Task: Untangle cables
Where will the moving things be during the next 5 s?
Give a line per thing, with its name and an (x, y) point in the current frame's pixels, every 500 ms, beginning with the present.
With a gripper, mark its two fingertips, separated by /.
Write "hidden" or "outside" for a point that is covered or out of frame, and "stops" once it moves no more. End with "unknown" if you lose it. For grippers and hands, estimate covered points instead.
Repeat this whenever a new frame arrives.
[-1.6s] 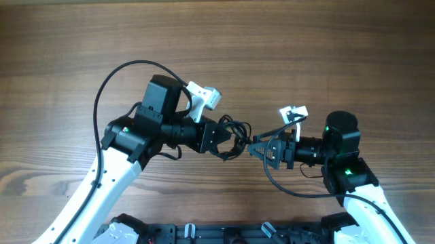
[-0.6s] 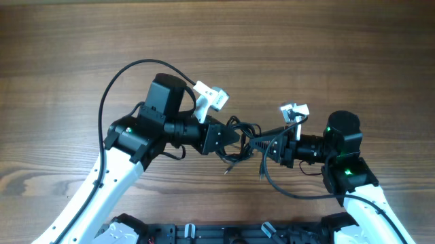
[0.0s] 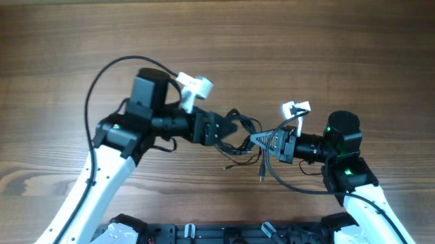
tangled black cables: (241, 139) (243, 133) (244, 127) (245, 126) (244, 126) (221, 122) (217, 126) (225, 132) (240, 129) (243, 116) (244, 114)
robot's left gripper: (216, 119)/(235, 128) (202, 123)/(226, 124) (211, 123)/(230, 121) (236, 118)/(240, 117) (236, 119)/(236, 119) (210, 117)/(210, 116) (201, 121)/(202, 121) (216, 126)/(216, 126) (231, 121)/(231, 121) (235, 108)/(236, 108) (232, 103)/(232, 103)
robot's right gripper: (252, 137)/(252, 136) (255, 129)/(255, 129) (257, 126)/(257, 126) (257, 126)/(257, 126) (256, 125)/(257, 127) (253, 125)/(259, 134) (257, 157)/(263, 155) (257, 167)/(268, 153) (258, 158)/(267, 140) (251, 144)/(256, 134) (251, 139)/(251, 138)

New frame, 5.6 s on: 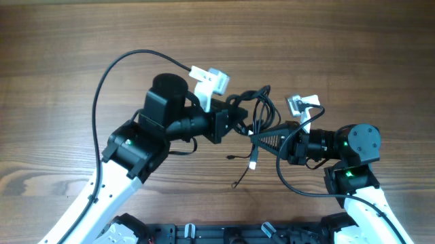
tangled black cables: (253, 122) (252, 125) (255, 122) (263, 121) (249, 121) (248, 126) (260, 133) (249, 130) (237, 125) (231, 116) (236, 121)
robot's left gripper: (246, 113)/(246, 113) (244, 123)/(244, 123) (254, 131)/(254, 131) (263, 135)/(264, 135) (238, 119)/(238, 119) (241, 128)/(241, 129) (258, 142)/(258, 142) (260, 146)/(260, 146) (229, 124)/(229, 124) (229, 119)/(229, 119) (228, 127)/(229, 127)
robot's right gripper: (252, 138)/(252, 138) (252, 131)/(252, 131) (255, 119)/(255, 119) (256, 116)/(256, 118) (254, 119)/(256, 122) (260, 111)/(267, 106) (262, 106)/(274, 109) (273, 99)/(290, 110) (263, 108)/(276, 119) (255, 118)/(259, 129) (257, 114)/(263, 124)

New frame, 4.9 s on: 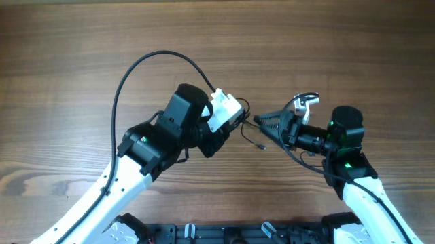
tangled black cables: (236, 120) (237, 125) (236, 119) (235, 125) (240, 142) (248, 144) (251, 134) (263, 128) (257, 140) (241, 135) (230, 137)
robot's left gripper: (229, 126)/(229, 126) (228, 132)/(228, 132) (228, 122)/(228, 123) (226, 137)/(226, 137) (238, 158)/(238, 158) (239, 138)/(240, 140) (229, 128)/(248, 154) (181, 111)/(217, 117) (186, 123)/(221, 126) (199, 137)/(223, 133) (191, 149)/(210, 141)
robot's right gripper: (255, 118)/(261, 127) (255, 108)/(266, 112) (238, 129)/(248, 127) (249, 136)/(249, 123) (253, 145)/(249, 128) (249, 138)/(249, 138) (249, 120)/(249, 120) (271, 112)/(271, 112) (264, 137)/(264, 137) (253, 120)/(253, 120) (236, 126)/(236, 126)

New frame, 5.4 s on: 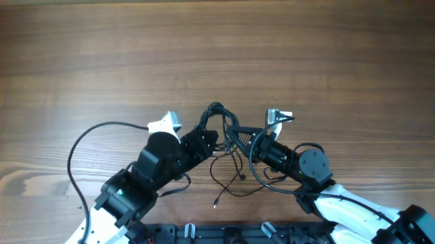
tangled black cables: (222, 139) (222, 144) (223, 149) (224, 155) (226, 150) (225, 147) (226, 145) (232, 144) (230, 146) (231, 133) (232, 133)
robot's left gripper: (206, 141)/(216, 134) (197, 124)/(197, 124) (208, 136)/(208, 136) (218, 143)/(218, 144) (219, 142)/(219, 142) (221, 141)/(221, 141) (225, 143)/(225, 143) (229, 145)/(229, 145) (230, 147)/(230, 147) (231, 138)/(231, 138) (233, 132)/(233, 132)
robot's right gripper: (228, 129)/(228, 129) (225, 133)/(228, 135) (241, 117)/(244, 112) (240, 130)/(240, 122) (240, 124)/(241, 118) (234, 124)/(237, 118) (238, 112)/(244, 111) (243, 107)/(249, 104) (226, 116)/(233, 112) (276, 93)/(286, 96) (294, 88)/(314, 100)

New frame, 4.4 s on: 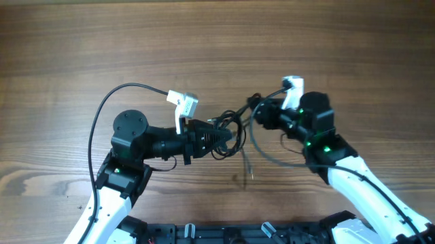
tangled black cables: (231, 134) (232, 133) (231, 122) (232, 120) (237, 121) (231, 130) (238, 141) (246, 123) (250, 124) (252, 129) (251, 130)
robot's left gripper: (230, 134)/(230, 135) (232, 137)/(232, 137) (230, 117)/(230, 117) (227, 108)/(227, 108) (241, 114)/(242, 114) (227, 131)/(227, 131) (233, 142)/(234, 142) (243, 153)/(246, 153) (222, 134)/(242, 132) (226, 137)/(240, 137) (226, 130)/(240, 130)
robot's right gripper: (253, 99)/(263, 100) (301, 88)/(318, 99) (272, 99)/(284, 105) (244, 121)/(251, 129) (244, 123)/(245, 123) (249, 119)/(265, 122) (247, 112)/(255, 136) (247, 98)/(247, 99) (244, 101)/(244, 101) (249, 100)/(249, 100) (245, 106)/(246, 106)

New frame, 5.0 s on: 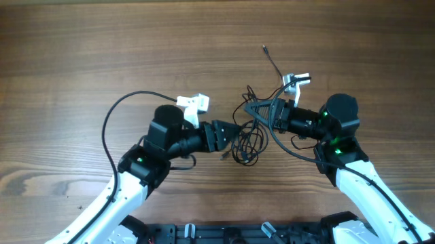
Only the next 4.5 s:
tangled black cables: (251, 130) (256, 121) (265, 119) (264, 129) (247, 124) (242, 121) (244, 120) (243, 116) (214, 107) (212, 108)
robot's left gripper: (226, 130)/(240, 130) (235, 159)/(242, 157) (181, 125)/(181, 125) (163, 102)/(168, 100) (167, 106)/(174, 103) (177, 103)/(190, 98) (222, 109)/(231, 104) (235, 97)/(235, 96) (209, 65)/(209, 65) (203, 65)/(203, 65)
robot's right gripper: (245, 106)/(246, 106) (272, 82)/(272, 82) (332, 82)/(332, 82) (279, 101)/(280, 102) (231, 71)/(247, 80) (286, 93)/(311, 113) (294, 111)/(321, 131) (292, 118)/(319, 139) (280, 130)/(308, 149) (252, 118)/(273, 132)

